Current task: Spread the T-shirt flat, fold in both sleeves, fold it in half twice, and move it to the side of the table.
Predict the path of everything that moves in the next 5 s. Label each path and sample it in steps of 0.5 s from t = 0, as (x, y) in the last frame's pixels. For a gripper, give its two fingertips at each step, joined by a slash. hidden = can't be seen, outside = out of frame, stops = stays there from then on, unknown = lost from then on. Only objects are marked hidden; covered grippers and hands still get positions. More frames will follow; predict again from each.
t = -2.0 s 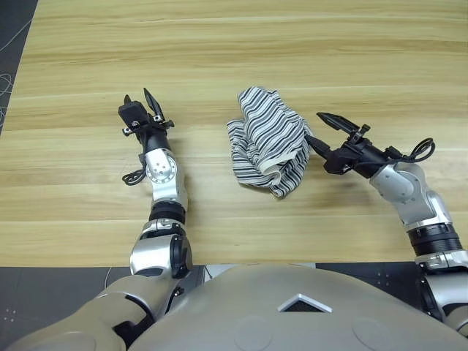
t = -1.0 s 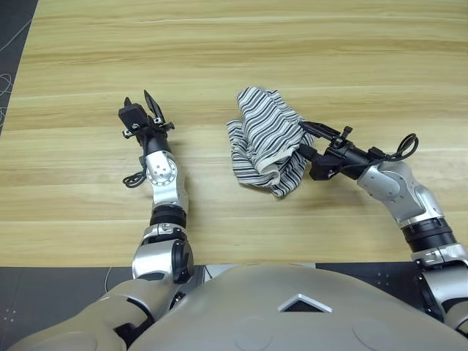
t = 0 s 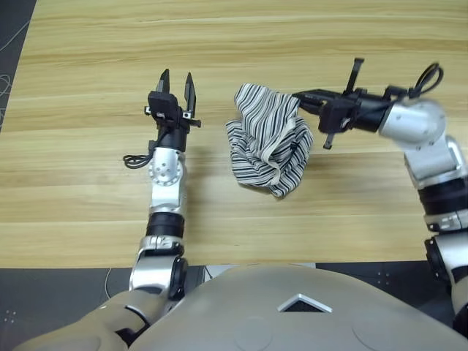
black-and-white striped T-shirt: (269, 139) (276, 126) (279, 121) (279, 121) (279, 121) (279, 121) (278, 124) (277, 142) (276, 159) (257, 167) (238, 37)
left gripper: (167, 69)/(189, 72) (235, 159)/(247, 175) (263, 151)/(278, 167) (258, 149)/(272, 166) (250, 148)/(264, 164) (248, 146)/(260, 159) (244, 146)/(254, 158) (230, 162)/(234, 171) (215, 177)/(214, 184) (192, 121)/(191, 127) outside
right gripper: (292, 94)/(295, 101) (316, 31)/(319, 37) (320, 20)/(323, 26) (322, 20)/(324, 26) (322, 20)/(325, 26) (322, 20)/(325, 26) (324, 32)/(326, 38) (329, 91)/(331, 97) (335, 150)/(336, 156) (316, 105)/(317, 111) outside

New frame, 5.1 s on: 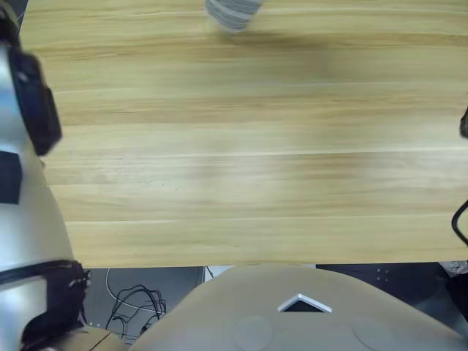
black-and-white striped T-shirt: (234, 4) (241, 50) (245, 91) (248, 132) (250, 156) (250, 156) (255, 157) (262, 158) stops
left gripper: outside (169, 29)/(167, 35) (182, 106)/(179, 111) (195, 182)/(191, 186) (199, 240)/(193, 244) (193, 240)/(189, 249) (195, 200)/(194, 210) (189, 195)/(190, 206) (178, 191)/(183, 205) (166, 187)/(176, 203) (170, 193)/(174, 200)
right gripper: outside (314, 53)/(315, 59) (317, 106)/(318, 116) (319, 160)/(321, 173) (326, 186)/(329, 202) (322, 165)/(323, 180) (334, 165)/(335, 178) (355, 166)/(356, 180) (362, 154)/(362, 169) (369, 142)/(368, 157) (369, 140)/(368, 155)

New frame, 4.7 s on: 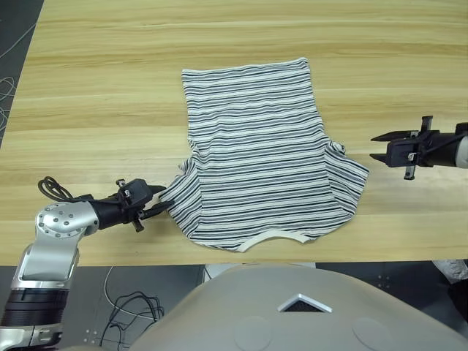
left gripper: (167, 188)/(175, 202) (172, 196)/(173, 200) (179, 190)/(181, 193) (222, 180)/(224, 185) (231, 167)/(235, 181) (232, 158)/(238, 178) (227, 158)/(234, 178) (227, 161)/(233, 181) (229, 165)/(235, 186) stops
right gripper: (371, 140)/(369, 155) (368, 140)/(366, 155) (364, 142)/(363, 156) (360, 146)/(359, 161) (363, 142)/(360, 157) (362, 148)/(357, 162) (358, 161)/(352, 175) (357, 167)/(353, 173) (350, 165)/(347, 170) (330, 162)/(327, 167) (307, 167)/(303, 172)

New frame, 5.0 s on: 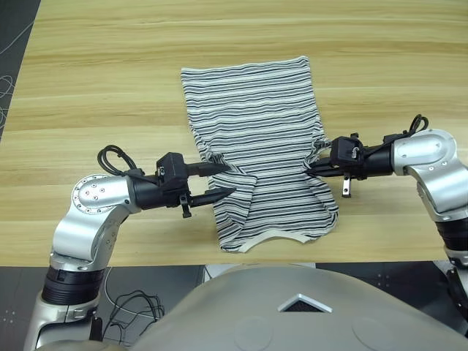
black-and-white striped T-shirt: (260, 151) (258, 150) (258, 150) (258, 150) (257, 150) (257, 150) (257, 152) (255, 147) (253, 139) (252, 132) (251, 129)
left gripper: (230, 168)/(237, 189) (226, 169)/(233, 191) (203, 174)/(211, 203) (205, 203)/(201, 230) (232, 214)/(223, 241) (240, 223)/(233, 242) (243, 235)/(239, 242) (233, 199)/(230, 205) (220, 151)/(218, 159) (201, 107)/(201, 114) (195, 101)/(194, 106)
right gripper: (307, 167)/(303, 172) (305, 171)/(305, 183) (340, 167)/(340, 185) (324, 194)/(330, 217) (310, 202)/(318, 226) (307, 208)/(313, 222) (306, 213)/(311, 219) (304, 172)/(308, 180) (303, 119)/(306, 129) (296, 85)/(298, 93) (293, 81)/(294, 89)

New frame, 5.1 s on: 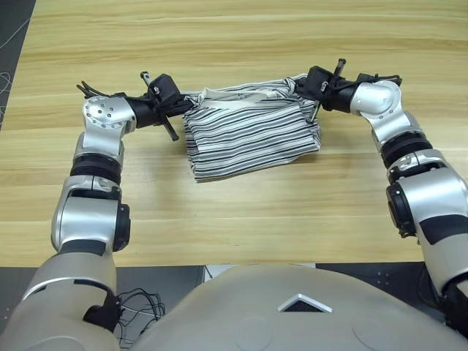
black-and-white striped T-shirt: (251, 128) (248, 125) (247, 124) (261, 121) (270, 122) (269, 128) (264, 133) (260, 158) stops
left gripper: (194, 102)/(193, 106) (181, 71)/(186, 78) (202, 97)/(207, 106) (227, 140)/(228, 149) (244, 129)/(244, 140) (262, 94)/(263, 106) (233, 124)/(232, 133) (257, 184)/(251, 192) (257, 170)/(254, 179) (253, 162)/(252, 173) (233, 178)/(226, 193)
right gripper: (292, 82)/(293, 89) (289, 58)/(285, 69) (282, 82)/(278, 95) (296, 106)/(293, 119) (305, 113)/(302, 125) (301, 123)/(298, 135) (297, 124)/(295, 135) (263, 115)/(267, 121) (270, 106)/(273, 115) (278, 108)/(280, 120) (288, 152)/(292, 167)

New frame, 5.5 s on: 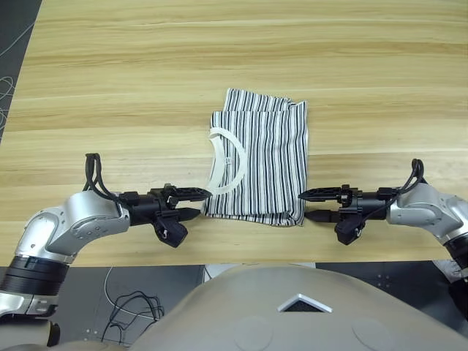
black-and-white striped T-shirt: (258, 161) (258, 160) (258, 160) (256, 171) (253, 184) (251, 197) (252, 174) (251, 167) (249, 158) (247, 153) (246, 152)
left gripper: (212, 195)/(201, 212) (220, 195)/(210, 213) (222, 195)/(214, 209) (223, 209)/(217, 220) (223, 226)/(221, 235) (224, 243)/(225, 251) (217, 197)/(222, 208) (207, 153)/(214, 163) (205, 136)/(209, 146) (190, 114)/(194, 125) (170, 97)/(175, 108)
right gripper: (298, 196)/(303, 214) (287, 200)/(293, 218) (284, 207)/(290, 218) (290, 210)/(295, 220) (298, 213)/(302, 223) (306, 215)/(308, 225) (301, 161)/(305, 170) (293, 135)/(295, 146) (288, 114)/(287, 128) (286, 83)/(281, 100) (287, 57)/(280, 74)

